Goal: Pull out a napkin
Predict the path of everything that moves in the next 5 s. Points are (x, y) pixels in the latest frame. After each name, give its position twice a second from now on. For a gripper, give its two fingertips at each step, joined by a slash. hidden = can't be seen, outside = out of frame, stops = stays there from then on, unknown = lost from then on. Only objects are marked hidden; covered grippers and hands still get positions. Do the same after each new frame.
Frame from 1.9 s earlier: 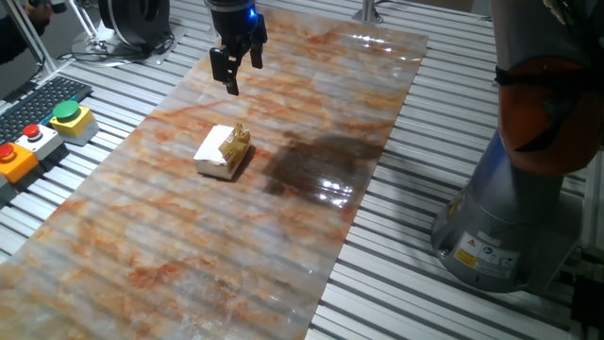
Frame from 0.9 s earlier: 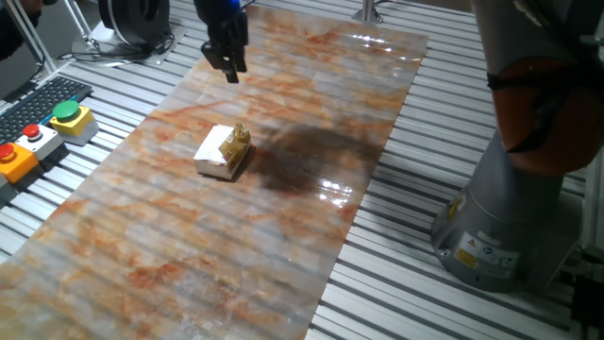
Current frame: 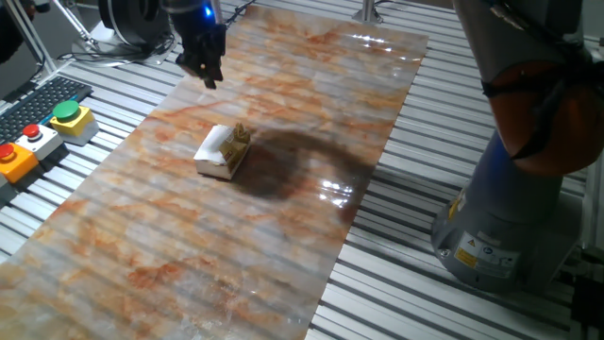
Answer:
gripper: (212, 86)/(218, 80) (210, 104)/(218, 96) (200, 114)/(214, 101) (205, 131)/(220, 118) (207, 138)/(222, 126) (208, 143)/(223, 131) (207, 144)/(222, 132) (202, 146)/(219, 134) (198, 140)/(214, 128) (193, 137)/(209, 125) (193, 136)/(210, 125)

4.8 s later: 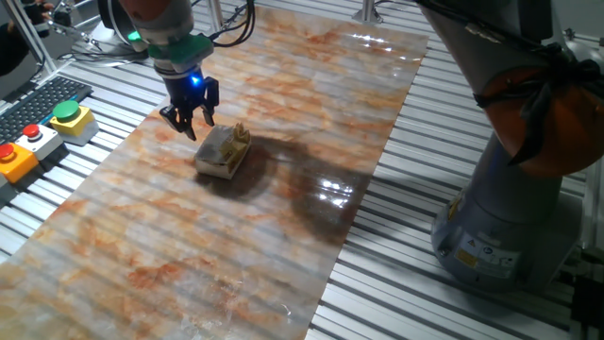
white napkin: (215, 145) (215, 145) (215, 145) (215, 145) (215, 145) (215, 145) (215, 145) (215, 143) (217, 141) (220, 136) (221, 132)
gripper: (193, 137)/(209, 125) (193, 136)/(210, 125) (193, 137)/(209, 125) (194, 139)/(209, 126) (196, 148)/(212, 135) (199, 151)/(213, 138) (204, 149)/(210, 143) (206, 145)/(206, 145) (202, 134)/(202, 134) (207, 125)/(207, 125) (210, 117)/(210, 117)

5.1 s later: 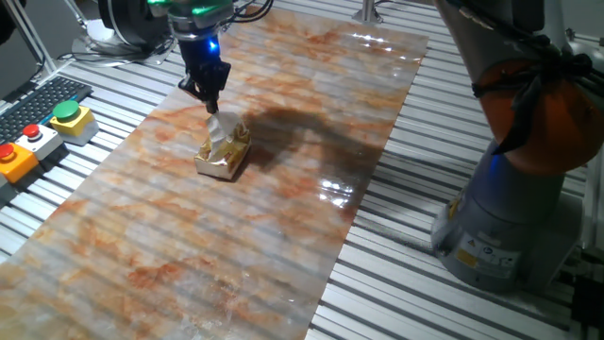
white napkin: (221, 131) (221, 132) (222, 133) (224, 131) (227, 126) (230, 122) stops
gripper: (212, 113)/(212, 113) (212, 113)/(212, 113) (212, 113)/(212, 113) (212, 112)/(212, 112) (221, 94)/(221, 94) (230, 90)/(230, 90) (226, 98)/(226, 98) stops

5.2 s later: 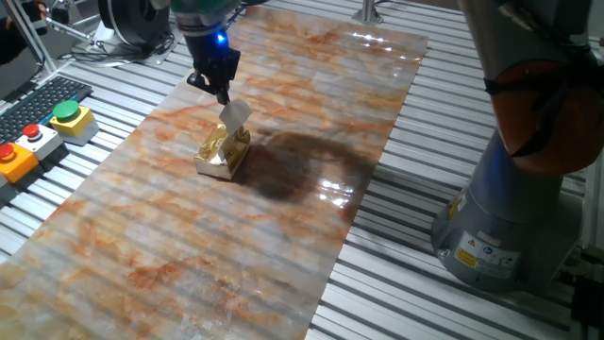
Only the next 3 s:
white napkin: (232, 125) (232, 124) (234, 111) (254, 98) (251, 95) (266, 123) (276, 136)
gripper: (225, 101)/(225, 101) (225, 102)/(225, 102) (229, 86)/(229, 86) (236, 64)/(236, 64) (236, 66)/(236, 66) (236, 62)/(238, 59) (233, 65)/(240, 56)

